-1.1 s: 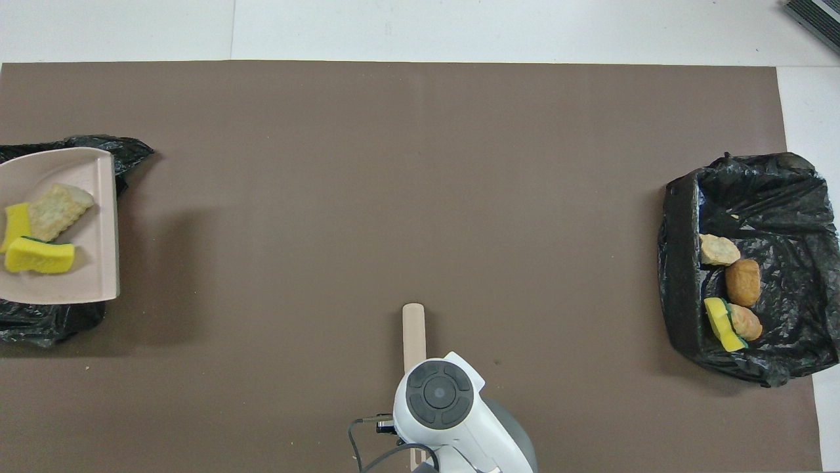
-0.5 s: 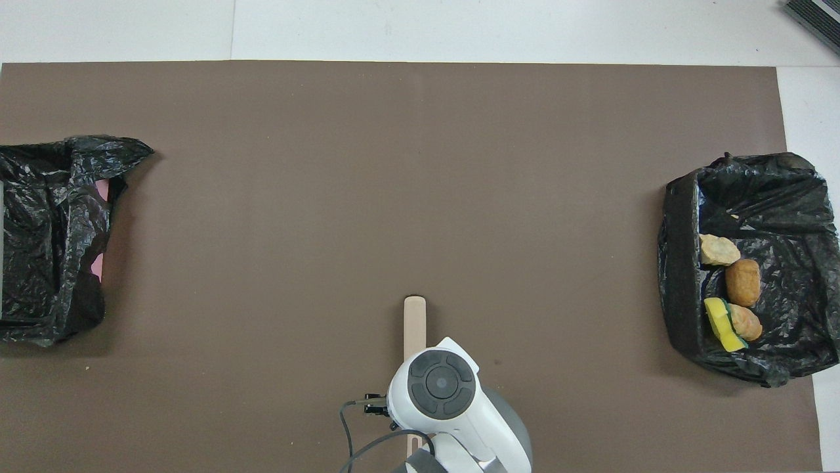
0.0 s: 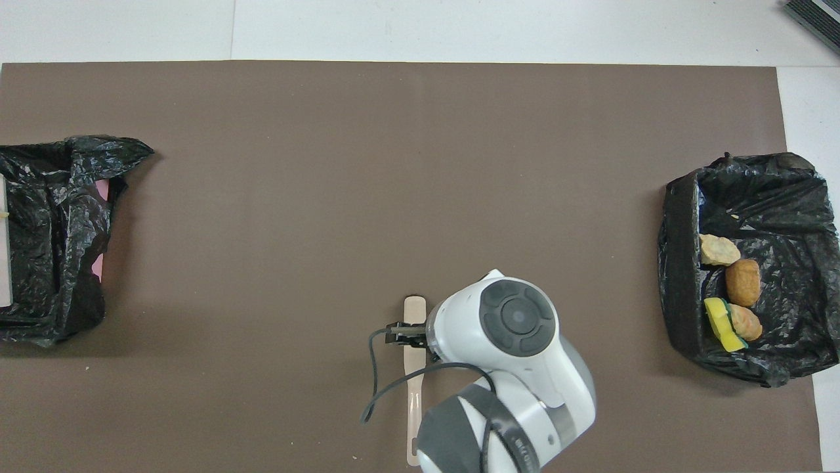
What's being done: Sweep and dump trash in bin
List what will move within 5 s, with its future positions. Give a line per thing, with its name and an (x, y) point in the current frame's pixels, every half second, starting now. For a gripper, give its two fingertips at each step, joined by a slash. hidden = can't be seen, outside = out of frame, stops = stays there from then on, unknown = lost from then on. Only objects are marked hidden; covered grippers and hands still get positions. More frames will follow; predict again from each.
beige dustpan: (4, 242) hidden hidden (30, 203) (81, 170) (172, 154) (280, 159) (374, 168) (402, 172) stops
robot's left gripper: outside outside outside outside outside (103, 234)/(85, 222) (240, 241)/(222, 232) (359, 252)/(343, 248) (401, 235)/(385, 233) (395, 203)/(344, 201) (310, 171)/(254, 172)
robot's right gripper: (455, 344)/(402, 340) (512, 298)/(457, 296) (566, 258)/(510, 261) (618, 235)/(560, 235) (685, 215)/(616, 217) (742, 210)/(666, 205) (777, 223)/(697, 215) outside/(814, 223) outside/(794, 227) outside/(785, 247) outside/(787, 249)

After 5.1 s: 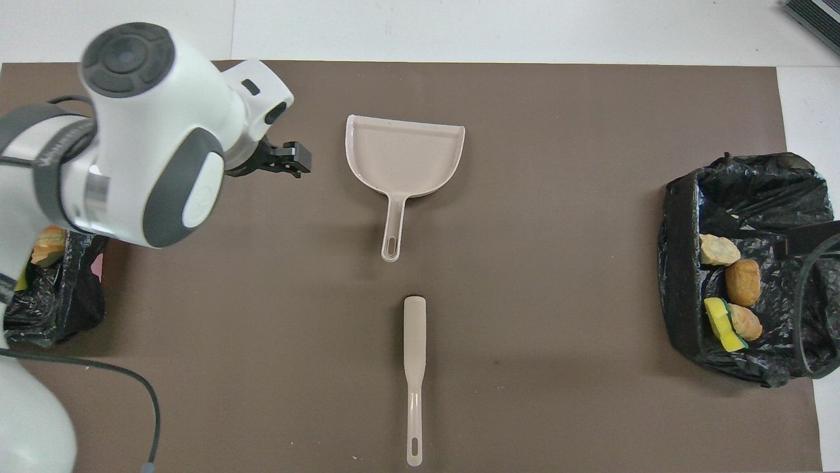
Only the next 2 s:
robot's left gripper: (287, 169)/(230, 169) (149, 186)/(85, 181) (96, 226)/(27, 219) (88, 237)/(17, 229) (90, 236)/(19, 228)

